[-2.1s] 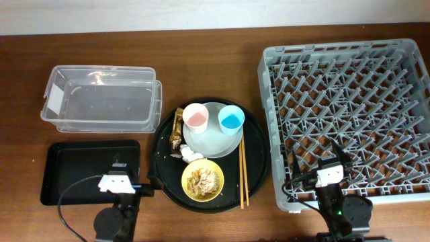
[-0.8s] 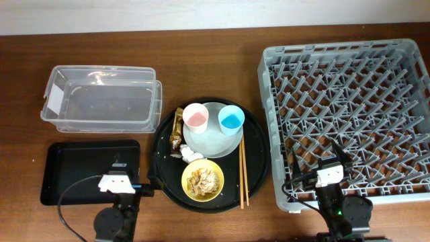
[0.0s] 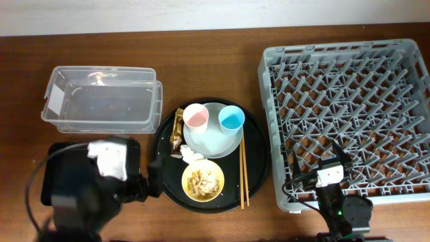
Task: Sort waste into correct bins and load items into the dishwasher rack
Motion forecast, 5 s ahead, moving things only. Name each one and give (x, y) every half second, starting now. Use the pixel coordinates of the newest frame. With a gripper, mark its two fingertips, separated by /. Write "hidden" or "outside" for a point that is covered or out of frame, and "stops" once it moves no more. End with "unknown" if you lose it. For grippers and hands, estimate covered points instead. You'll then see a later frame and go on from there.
gold wrapper: (177, 132) (177, 132) (177, 132) (177, 132) (177, 132) hidden (111, 110) (87, 112) stops
robot's left gripper: (127, 148)/(165, 156) (168, 143)/(170, 143) (157, 127)/(172, 127) (172, 125)/(181, 125) (175, 132)/(177, 132) (159, 94)/(159, 94) (87, 97)/(111, 83) (160, 135)/(189, 130) (172, 158)/(195, 149) (178, 159)/(193, 154) (182, 160)/(186, 158)

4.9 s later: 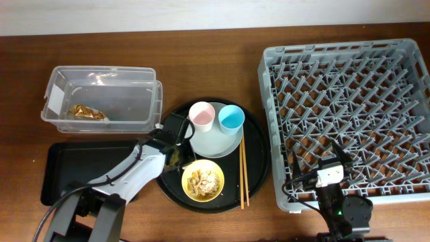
yellow bowl: (203, 180) (203, 180) (203, 180) (203, 180) (203, 180) (203, 180) (202, 180) (201, 181) (165, 159) (122, 146) (97, 160)
food scraps: (203, 182) (203, 182) (203, 182) (203, 182) (203, 182) (203, 182) (202, 182) (201, 183) (165, 162) (121, 149) (94, 165)
robot's left gripper: (181, 160)/(187, 158) (127, 88)/(134, 84) (106, 100)/(135, 88) (208, 140)/(219, 143) (219, 169)/(229, 172) (220, 184)/(230, 187) (217, 184)/(224, 186) (220, 184)/(222, 184) (209, 165)/(209, 165) (127, 138)/(127, 138) (104, 147)/(104, 147)

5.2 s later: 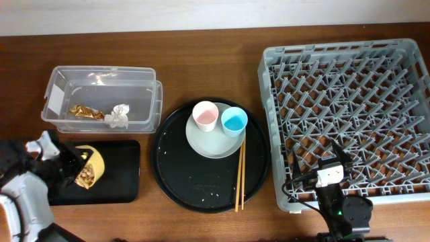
yellow bowl: (87, 166) (82, 152) (84, 144) (87, 145) (90, 147) (102, 153) (141, 160) (181, 168) (189, 169) (193, 171) (194, 171)
robot's left gripper: (93, 151)/(93, 151) (83, 145)/(83, 145) (84, 141)/(84, 141) (85, 141)/(85, 141) (88, 143)/(88, 143) (97, 151)/(97, 151) (157, 131)/(157, 131) (210, 170)/(210, 170) (208, 172)/(208, 172) (201, 169)/(218, 172) (180, 113)/(197, 110)
robot's right gripper: (295, 152)/(330, 142) (295, 152)/(330, 142) (295, 152)/(330, 142) (295, 152)/(330, 142) (295, 152)/(330, 142) (295, 151)/(330, 142) (295, 151)/(330, 142) (295, 152)/(330, 142) (282, 158)/(315, 143) (305, 138)/(341, 133) (296, 119)/(330, 123)

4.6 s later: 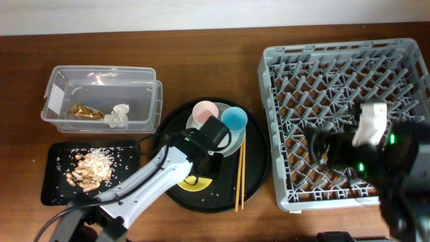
pink cup: (206, 116) (206, 116) (206, 116) (214, 106) (237, 108) (249, 112) (249, 111) (260, 107) (289, 103) (309, 115) (305, 119)
robot's left gripper: (200, 168)/(217, 170) (183, 115)/(199, 113) (197, 115)/(197, 115) (176, 83)/(176, 83) (232, 106)/(232, 106) (233, 101)/(233, 101) (235, 100)/(235, 100) (235, 100)/(236, 103) (178, 90)/(187, 89) (162, 108)/(178, 104) (161, 109)/(177, 104)
robot's right gripper: (305, 126)/(342, 124) (295, 119)/(329, 123) (295, 120)/(329, 123) (272, 124)/(294, 114) (268, 134)/(270, 113) (259, 137)/(260, 116) (252, 136)/(251, 114) (251, 127)/(251, 111) (265, 109)/(277, 102) (298, 127)/(314, 126) (295, 129)/(311, 128)

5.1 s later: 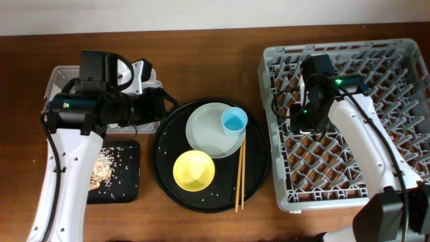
pink cup: (304, 118) (298, 110) (301, 106) (302, 122) (290, 124) hidden hidden hidden (291, 126) stops
robot's left gripper: (161, 109)/(177, 104) (161, 110)/(177, 105) (160, 111)/(176, 106) (160, 112)/(176, 107) (160, 112)/(176, 107) (151, 121)/(181, 112) (151, 121)/(181, 112) (151, 121)/(181, 111) (185, 100)/(217, 97) (209, 112)/(221, 110) (217, 116)/(222, 116)
robot's right gripper: (294, 127)/(310, 126) (293, 121)/(308, 120) (296, 118)/(313, 118) (292, 131)/(312, 130) (288, 125)/(308, 125) (272, 146)/(283, 146) (276, 151)/(283, 150) (277, 153)/(288, 152) (265, 119)/(299, 116) stops

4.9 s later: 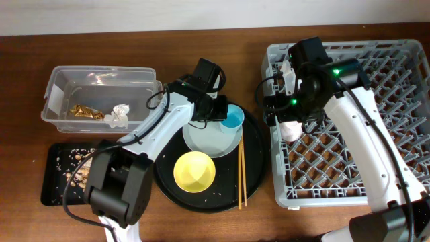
blue cup: (231, 119) (227, 114) (213, 106) (220, 105) (228, 110) (227, 108) (226, 106) (226, 104) (226, 105) (267, 77) (292, 71)
robot's left gripper: (219, 115)/(225, 115) (217, 114)/(217, 114) (198, 103)/(198, 103) (206, 98)/(206, 98) (215, 102)/(215, 102) (214, 100)/(214, 100) (214, 100)/(214, 100) (213, 105)/(213, 105) (214, 108)/(215, 108) (171, 103)/(185, 103) (164, 104)/(187, 104)
robot's right gripper: (265, 119)/(299, 116) (265, 119)/(299, 116) (240, 122)/(265, 116) (243, 131)/(239, 111) (232, 129)/(224, 108) (238, 126)/(234, 109) (238, 121)/(234, 110) (237, 116)/(232, 102) (239, 113)/(235, 99) (271, 84)/(283, 80) (292, 77)/(306, 76)

